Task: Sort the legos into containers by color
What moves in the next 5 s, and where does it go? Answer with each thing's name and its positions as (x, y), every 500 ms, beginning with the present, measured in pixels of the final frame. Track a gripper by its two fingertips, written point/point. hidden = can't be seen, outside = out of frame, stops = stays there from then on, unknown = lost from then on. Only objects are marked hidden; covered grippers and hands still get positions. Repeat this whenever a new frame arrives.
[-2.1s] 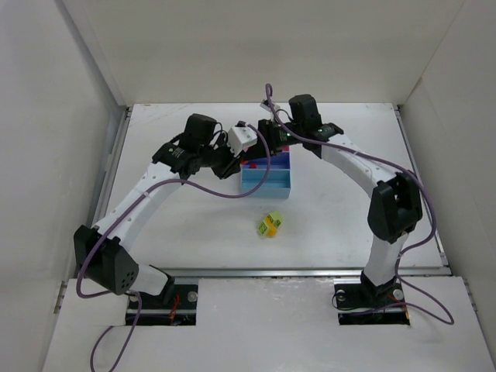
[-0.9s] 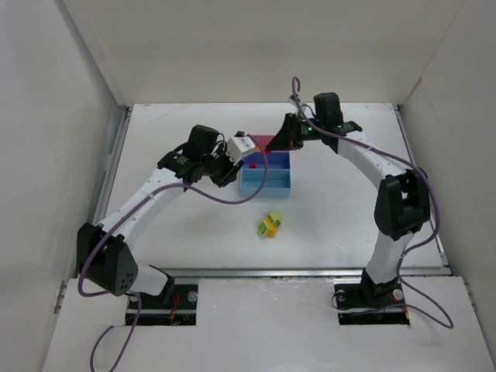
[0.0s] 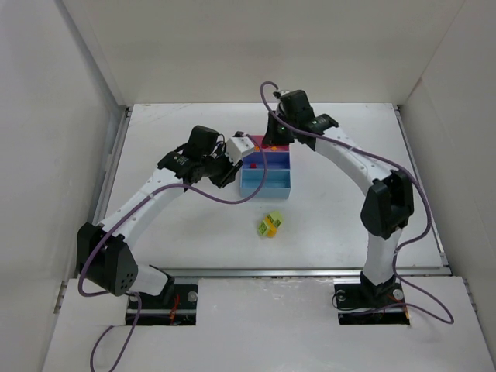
small red lego: (265, 146) (270, 162) stops
robot's left gripper: (231, 173)/(234, 178) (231, 175)/(234, 180) (231, 175)/(234, 180) (231, 175)/(234, 179) (224, 202)/(228, 207) (223, 214)/(227, 221) (222, 210)/(226, 220) (224, 212)/(226, 217) (226, 164)/(229, 170) (231, 157)/(234, 163) (232, 152)/(235, 158)
robot's right gripper: (266, 141)/(268, 141) (270, 159)/(272, 158) (270, 158)/(272, 158) (264, 159)/(279, 157) (264, 148)/(280, 147) (266, 148)/(282, 147) (267, 149)/(283, 147) (267, 149)/(283, 148) (248, 148)/(258, 146) (236, 149)/(241, 147) (233, 152)/(237, 152)

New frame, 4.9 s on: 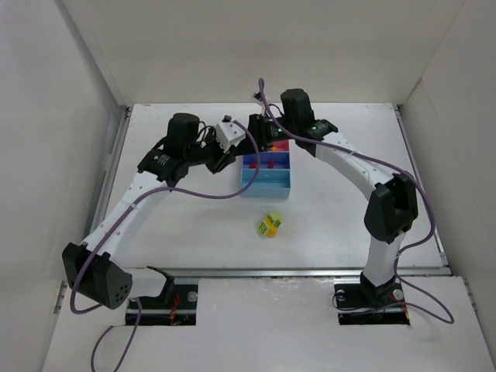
small orange lego: hidden (236, 155) (259, 145) (266, 134) hidden (260, 145) hidden hidden hidden hidden hidden
robot's left gripper: (232, 152)/(235, 158) (231, 152)/(235, 158) (221, 166)/(226, 171) (221, 167)/(225, 172) (221, 168)/(225, 173) (221, 170)/(225, 174) (226, 163)/(230, 168) (256, 152)/(259, 156) (261, 156)/(265, 160) (259, 152)/(272, 166) (256, 142)/(270, 164)
robot's right gripper: (233, 153)/(238, 152) (233, 150)/(233, 150) (258, 141)/(259, 141) (263, 133)/(265, 133) (270, 141)/(272, 141) (265, 141)/(282, 140) (268, 136)/(285, 136) (309, 127)/(327, 130) (309, 133)/(327, 137) (310, 132)/(327, 136) (304, 152)/(321, 152)

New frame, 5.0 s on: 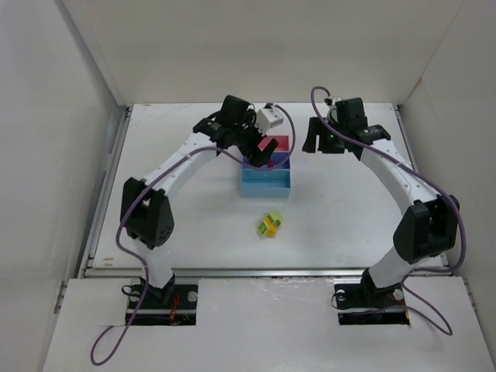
yellow-orange curved lego: (270, 228) hidden hidden (270, 232) (272, 230) (272, 185) (273, 177) stops
robot's left gripper: (256, 141)/(270, 163) (271, 199)/(273, 226) (266, 217)/(269, 241) (264, 224)/(268, 238) (266, 227)/(268, 234) (262, 186)/(265, 194) (262, 173)/(265, 182) stops
robot's right gripper: (304, 148)/(321, 149) (308, 172)/(326, 173) (312, 183)/(330, 185) (313, 184)/(331, 185) (313, 184)/(331, 185) (303, 162)/(323, 160) (287, 159)/(294, 154) (280, 160)/(286, 159) (273, 162)/(276, 161) (273, 161)/(278, 160) (276, 159)/(281, 159)

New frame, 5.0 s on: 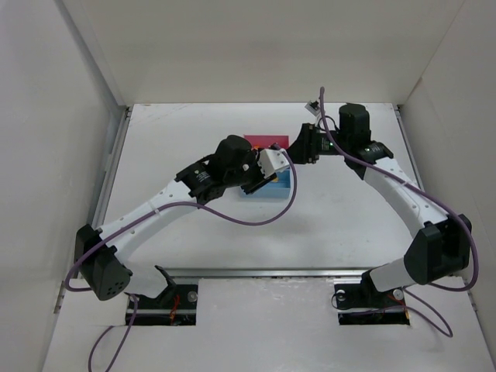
lime green square lego: hidden hidden hidden hidden (239, 188) (243, 186) (260, 169) hidden hidden (261, 183) hidden
lime green square lego: hidden hidden (290, 165) (290, 167) (291, 169) (293, 169) (298, 167) stops
yellow-orange curved lego: (274, 176) (274, 177) (279, 175) (280, 174) (281, 176) (283, 175) (288, 174) (291, 172) (291, 172) (290, 171) (285, 170)
robot's left gripper: (263, 171)/(267, 180) (263, 172)/(267, 181) (260, 178)/(264, 187) (240, 213)/(243, 221) (239, 186)/(242, 194) (247, 179)/(248, 189) (260, 166)/(263, 173) (256, 177)/(260, 182) (254, 171)/(265, 184) (253, 158)/(262, 181) (276, 163)/(273, 189)
robot's right gripper: (277, 159)/(280, 159) (279, 160)/(281, 160) (287, 160)/(290, 160) (287, 160)/(291, 161) (289, 164)/(292, 164) (290, 163)/(294, 163) (295, 161)/(299, 161) (298, 159)/(302, 160) (298, 159)/(302, 160) (298, 159)/(302, 160) (294, 156)/(297, 156)

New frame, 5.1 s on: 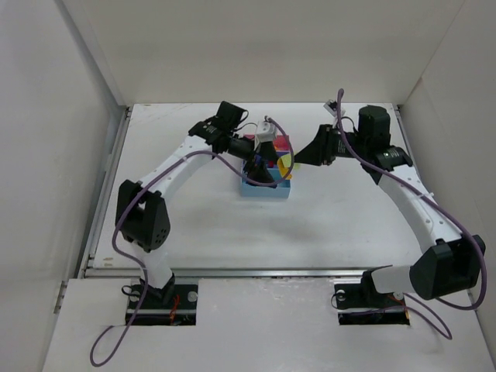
lime green square lego: (295, 164) (293, 169) (289, 173) (290, 172) (296, 167) (299, 165) (268, 174) (267, 179) (281, 183) stops
pale green long lego: (288, 162) (286, 166) (282, 169) (279, 172) (272, 176) (263, 182) (240, 172) (240, 176) (242, 174) (246, 169) (253, 166)
yellow-orange curved lego: (284, 170) (283, 175) (280, 180) (277, 182) (269, 185) (260, 189) (237, 178) (236, 181) (238, 179) (243, 174) (248, 170)
robot's left gripper: (281, 162)/(277, 186) (282, 166)/(276, 183) (282, 173)/(279, 181) (280, 174)/(278, 180) (271, 178)/(270, 183) (262, 183)/(262, 188) (237, 171)/(239, 178) (236, 175)/(238, 182) (237, 174)/(239, 181) (249, 168)/(250, 175) (250, 158)/(253, 166)
robot's right gripper: (293, 158)/(296, 156) (289, 164)/(292, 161) (284, 168)/(288, 165) (284, 168)/(287, 165) (292, 163)/(296, 161) (297, 162)/(303, 161) (263, 169)/(269, 167) (260, 174)/(267, 170) (257, 174)/(272, 166) (256, 171)/(264, 160) (255, 161)/(261, 163)

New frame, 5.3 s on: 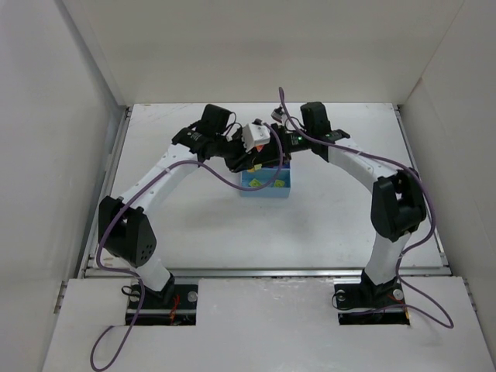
pale green long lego: (257, 164) (256, 164) (256, 163) (282, 152) (287, 150) (287, 152) (294, 154) (285, 161) (276, 170) stops
yellow-orange curved lego: (251, 167) (250, 166) (250, 165) (240, 172) (237, 174) (237, 174) (237, 173) (238, 166) (237, 163) stops
robot's left gripper: (250, 157)/(253, 166) (250, 156)/(253, 164) (250, 155)/(253, 163) (241, 166)/(244, 173) (239, 166)/(241, 173) (239, 166)/(242, 173) (239, 165)/(242, 172) (238, 157)/(242, 164) (237, 154)/(241, 160) stops
robot's right gripper: (254, 162)/(258, 165) (253, 162)/(258, 167) (253, 161)/(255, 163) (281, 154)/(283, 158) (284, 153)/(287, 156) (285, 153)/(289, 156) (298, 151)/(304, 152) (285, 162)/(293, 162) (273, 174)/(280, 174) stops

